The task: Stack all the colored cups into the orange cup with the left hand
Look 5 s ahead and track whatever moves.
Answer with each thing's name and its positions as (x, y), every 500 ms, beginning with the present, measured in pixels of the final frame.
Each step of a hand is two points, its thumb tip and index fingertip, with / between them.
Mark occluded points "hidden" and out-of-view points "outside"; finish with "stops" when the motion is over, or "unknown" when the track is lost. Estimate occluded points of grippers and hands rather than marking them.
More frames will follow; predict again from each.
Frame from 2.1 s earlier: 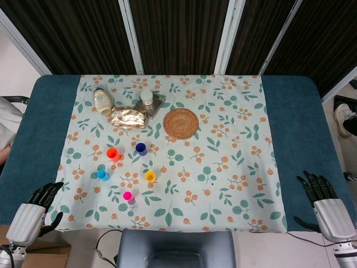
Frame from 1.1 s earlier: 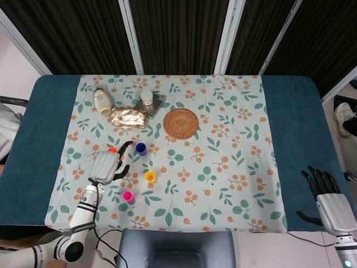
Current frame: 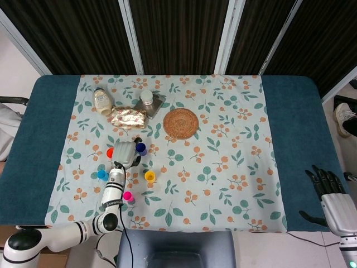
dark blue cup: (141, 149) (141, 149) (139, 147) (124, 146) (113, 150) hidden (113, 153) stops
yellow cup: (150, 176) (150, 176) (150, 176) (150, 176) (150, 176) (150, 176) (150, 176) (150, 176) (150, 176) (147, 170) (130, 153)
left robot hand: (139, 156)/(141, 140) (142, 156)/(143, 142) (141, 153)/(142, 141) (126, 153)/(128, 141) (114, 156)/(115, 144) (120, 161)/(121, 140) (139, 175)/(143, 149) (149, 182)/(154, 163) (149, 182)/(154, 170) (147, 175)/(150, 164) (131, 160)/(134, 148)

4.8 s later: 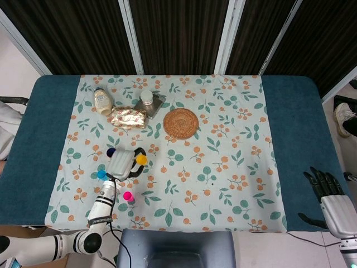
yellow cup: (142, 160) (113, 144) (110, 149) (111, 151) stops
light blue cup: (103, 175) (103, 175) (103, 175) (103, 175) (103, 175) (103, 175) (102, 174) (104, 169) (117, 146) (112, 146) (112, 149)
left robot hand: (143, 165)/(146, 155) (113, 151)/(115, 139) (111, 155)/(112, 143) (114, 162)/(116, 141) (112, 177)/(115, 153) (106, 182)/(109, 166) (104, 180)/(106, 169) (106, 173)/(107, 164) (120, 151)/(121, 142) (115, 151)/(115, 141) (114, 154)/(115, 139)

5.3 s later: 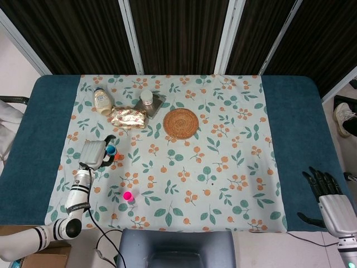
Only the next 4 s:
pink cup: (129, 197) (129, 197) (129, 197) (129, 197) (128, 197) (127, 195) (116, 169) (109, 150) (109, 150)
left robot hand: (113, 156)/(115, 137) (123, 179)/(128, 150) (115, 212)/(122, 182) (123, 207)/(129, 185) (127, 205)/(131, 191) (128, 201)/(131, 191) (117, 173)/(119, 164) (110, 154)/(111, 145) (111, 155)/(111, 145)
right robot hand: (297, 213)/(302, 172) (296, 216)/(300, 174) (295, 219)/(296, 178) (295, 219)/(296, 178) (295, 218)/(298, 177) (296, 218)/(298, 177) (296, 218)/(299, 176) stops

